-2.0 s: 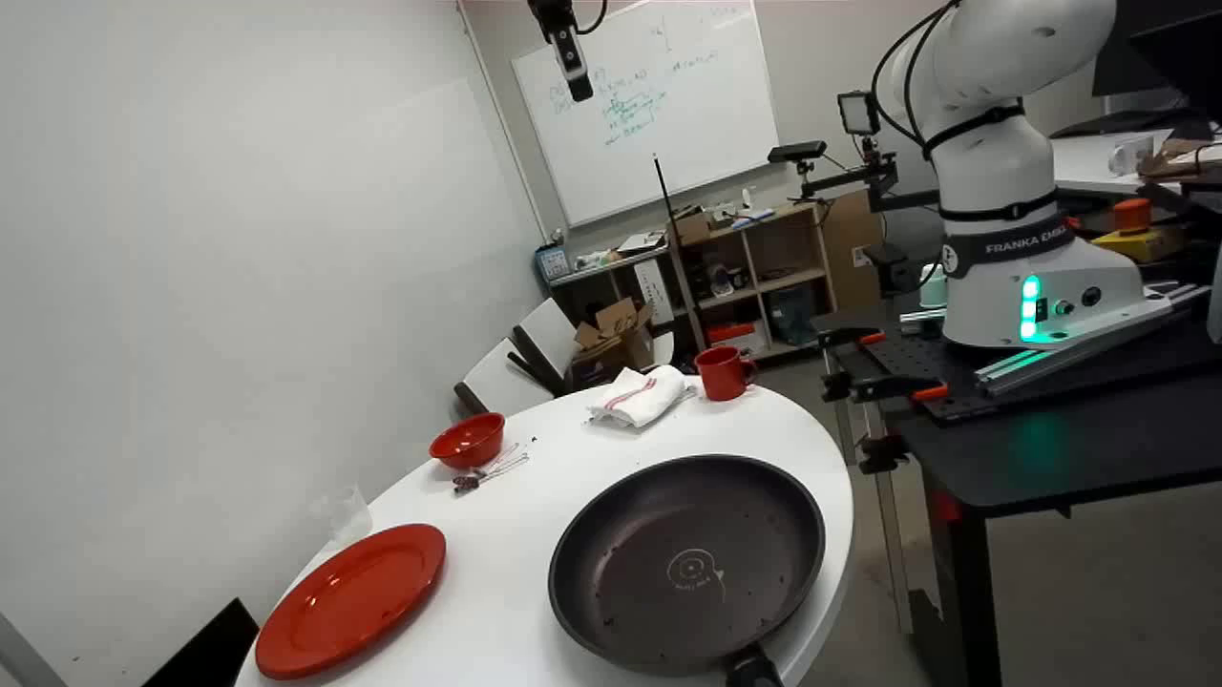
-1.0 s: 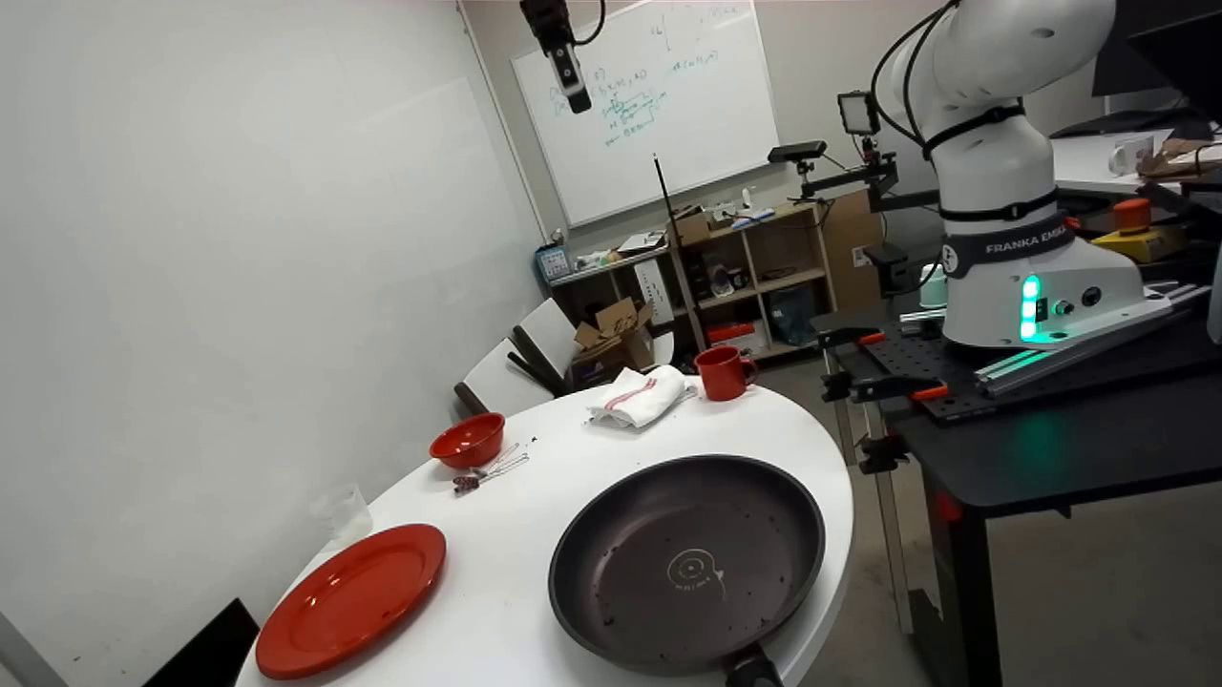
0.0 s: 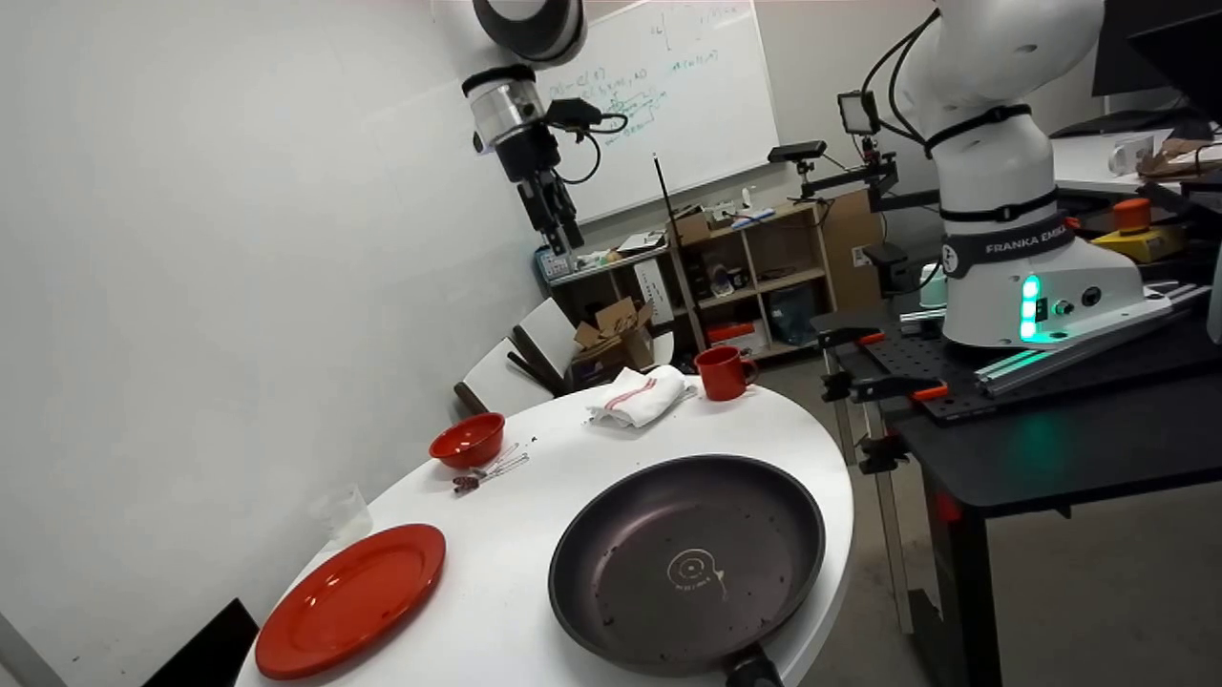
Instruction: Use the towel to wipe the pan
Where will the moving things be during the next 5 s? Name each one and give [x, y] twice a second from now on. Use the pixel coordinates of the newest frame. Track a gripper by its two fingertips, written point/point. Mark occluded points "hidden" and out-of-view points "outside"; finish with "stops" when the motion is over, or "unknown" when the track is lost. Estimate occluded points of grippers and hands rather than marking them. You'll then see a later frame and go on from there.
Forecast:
gripper: [577, 248]/[564, 260] [587, 286]/[574, 303] [607, 318]/[589, 334] [609, 345]/[590, 363] [620, 368]/[598, 388] [633, 376]/[609, 399] [629, 378]/[604, 400] [630, 382]/[604, 406] [634, 392]/[608, 418] [638, 396]/[612, 422] [640, 400]/[618, 423]

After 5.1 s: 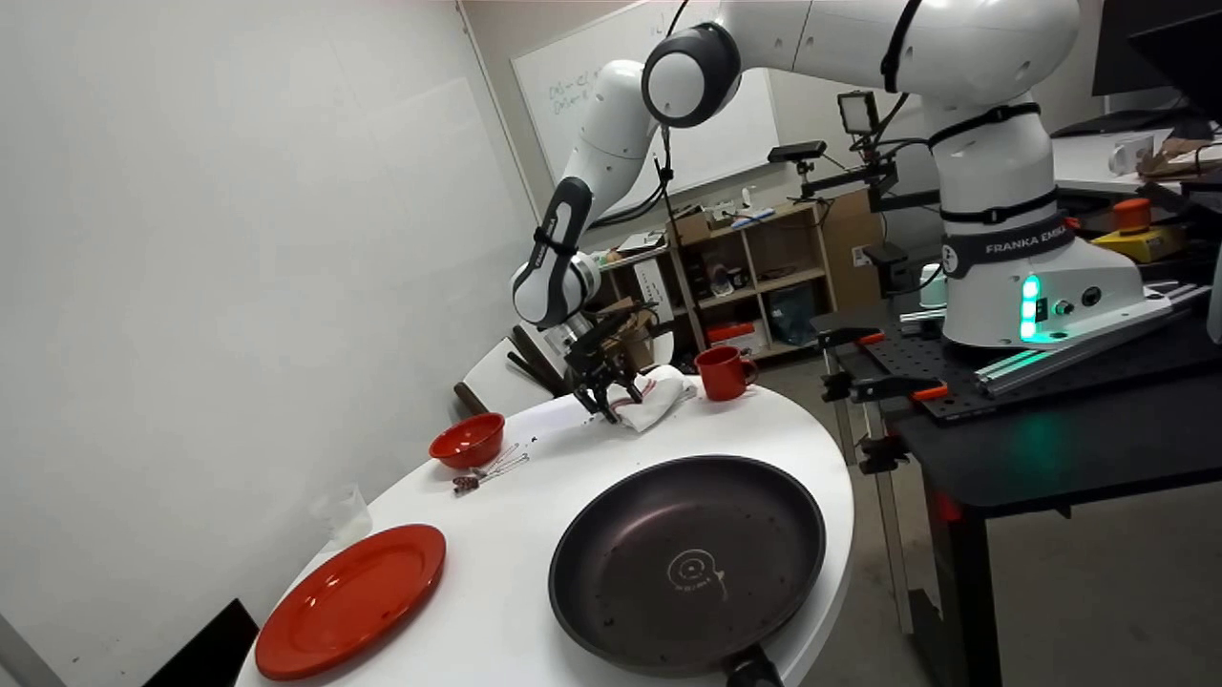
white towel with red stripes: [644, 399] [643, 397] [642, 395] [640, 382] [643, 368] [644, 371] [644, 389] [644, 407] [644, 408] [644, 413] [645, 420]
gripper: [639, 401]/[619, 422] [633, 407]/[628, 413] [630, 405]/[626, 409] [636, 379]/[634, 382] [649, 356]/[647, 358] [646, 353]/[644, 356] [638, 362]/[636, 366] [637, 363]/[636, 366] [636, 364]/[636, 365] [639, 366]/[637, 371] [645, 365]/[639, 383]

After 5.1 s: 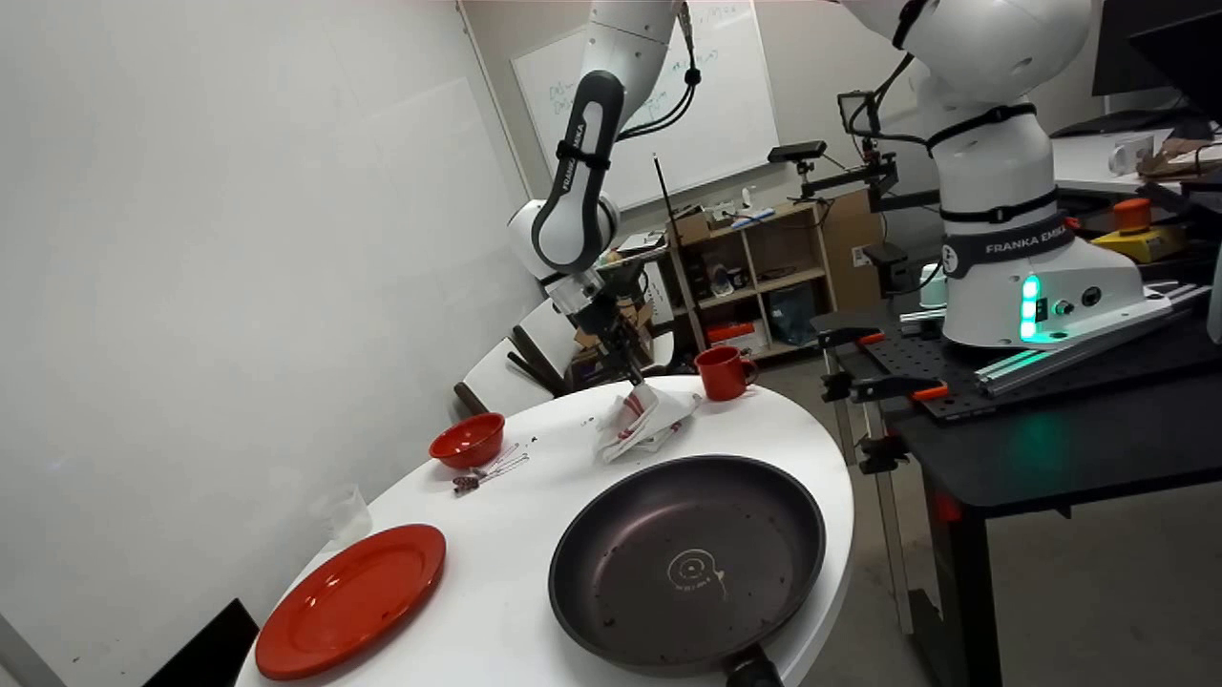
gripper: [646, 364]/[640, 385] [646, 373]/[650, 396] [643, 380]/[659, 402] [636, 394]/[659, 415] [638, 400]/[662, 421] [648, 404]/[674, 424] [655, 411]/[683, 430] [660, 423]/[689, 442] [664, 430]/[687, 446] [670, 436]/[677, 440] [669, 427]/[672, 429]

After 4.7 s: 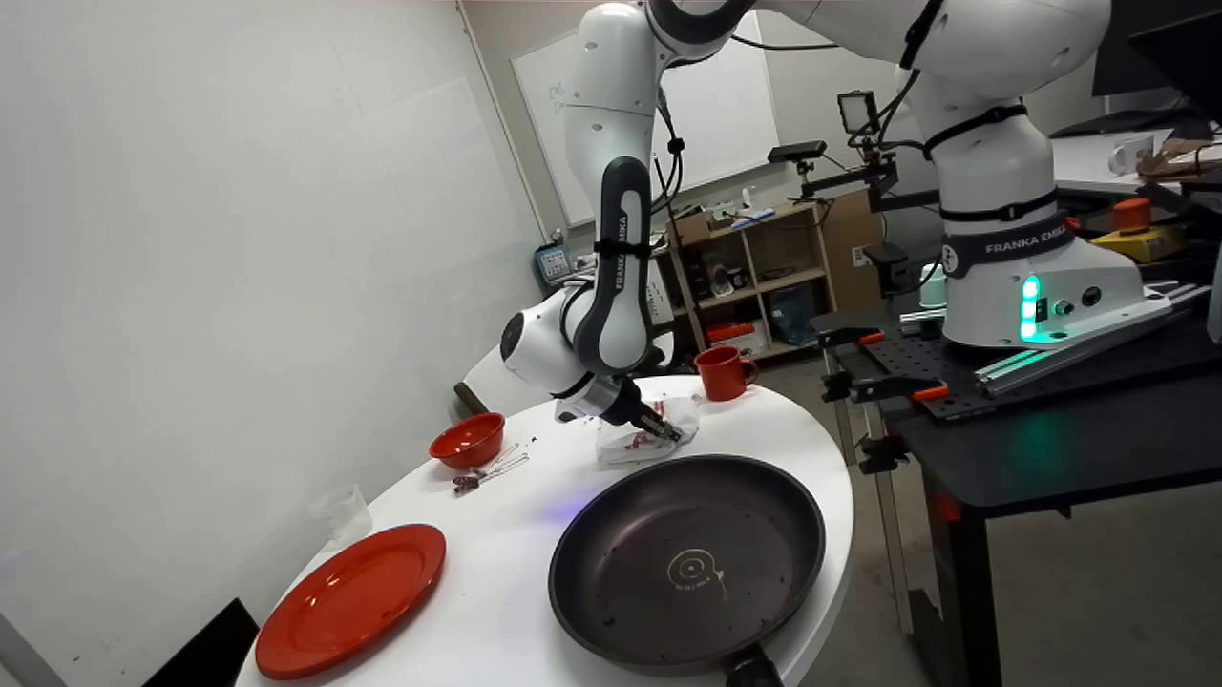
white towel with red stripes: [647, 431] [647, 421] [645, 380] [634, 370] [619, 381] [607, 406] [598, 445] [595, 487] [597, 507] [598, 514] [598, 553]
gripper: [671, 435]/[675, 438] [666, 407]/[669, 410] [660, 351]/[662, 354] [641, 311]/[642, 315] [625, 325]/[628, 329] [613, 364]/[617, 367] [591, 392]/[596, 394] [615, 435]/[622, 437] [626, 453]/[633, 454] [625, 453]/[633, 454] [629, 491]/[637, 493]

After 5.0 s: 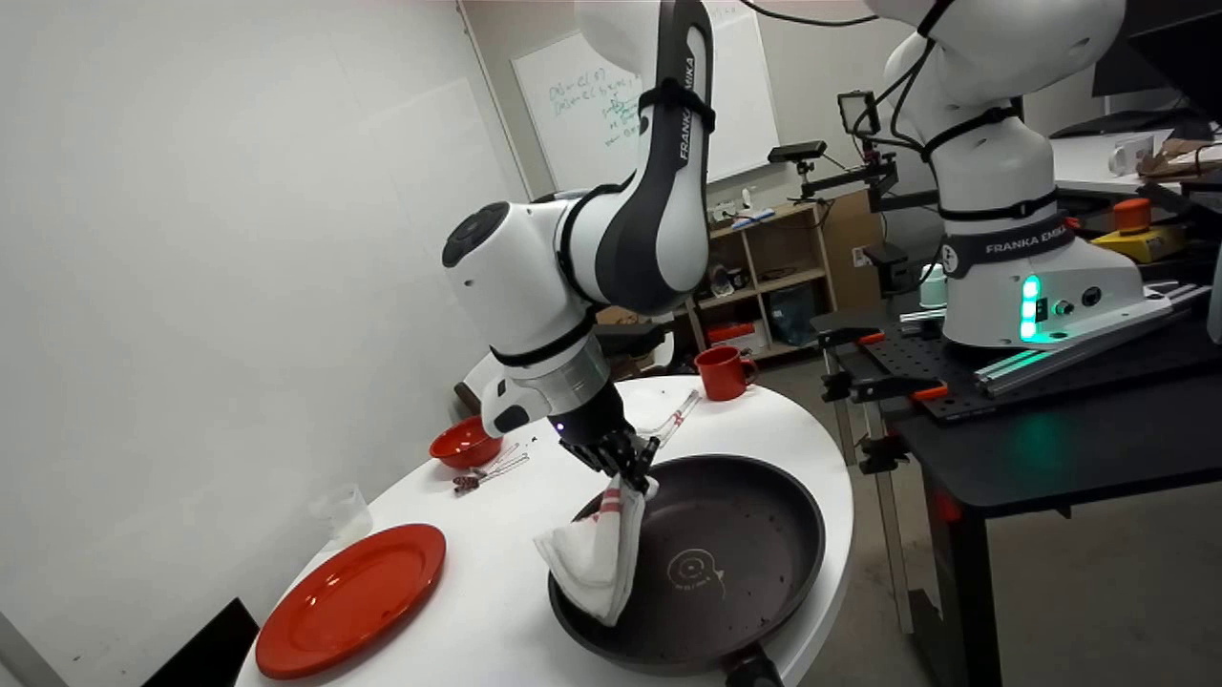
white towel with red stripes: [598, 553] [641, 589] [680, 606] [686, 604] [664, 590] [645, 565] [649, 550] [669, 557] [712, 580] [714, 566] [698, 538]
gripper: [629, 491]/[637, 493] [678, 570]/[686, 571] [746, 598]/[755, 597] [756, 592]/[765, 590] [718, 578]/[725, 577] [696, 555]/[703, 556] [692, 537]/[698, 538] [719, 549]/[725, 550] [786, 571]/[795, 572] [778, 559]/[786, 560] [753, 519]/[759, 520]

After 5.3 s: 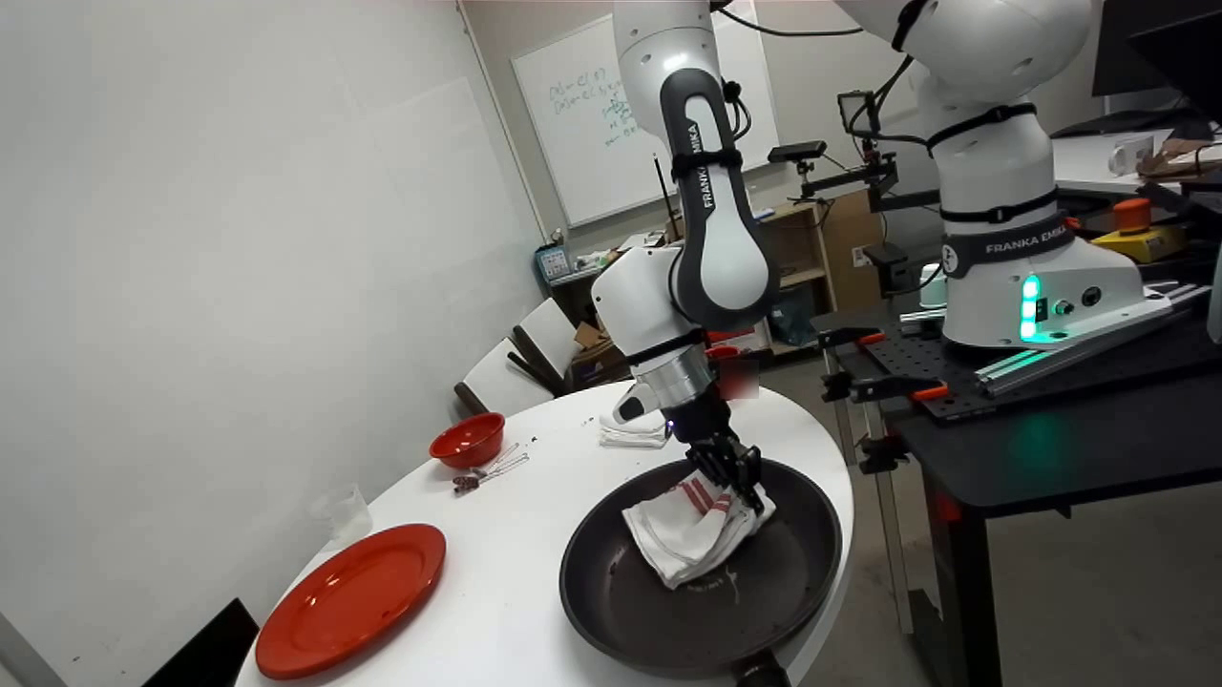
white towel with red stripes: [693, 529] [661, 527] [636, 546] [620, 579] [645, 609] [683, 616] [691, 618] [671, 617] [636, 604] [613, 575] [615, 561]
gripper: [749, 515]/[755, 516] [711, 504]/[717, 506] [681, 513]/[687, 516] [652, 538]/[659, 540] [682, 611]/[692, 613] [749, 642]/[760, 643] [752, 630]/[763, 630] [741, 633]/[751, 632] [665, 624]/[674, 624] [636, 600]/[643, 601] [641, 589]/[648, 591]

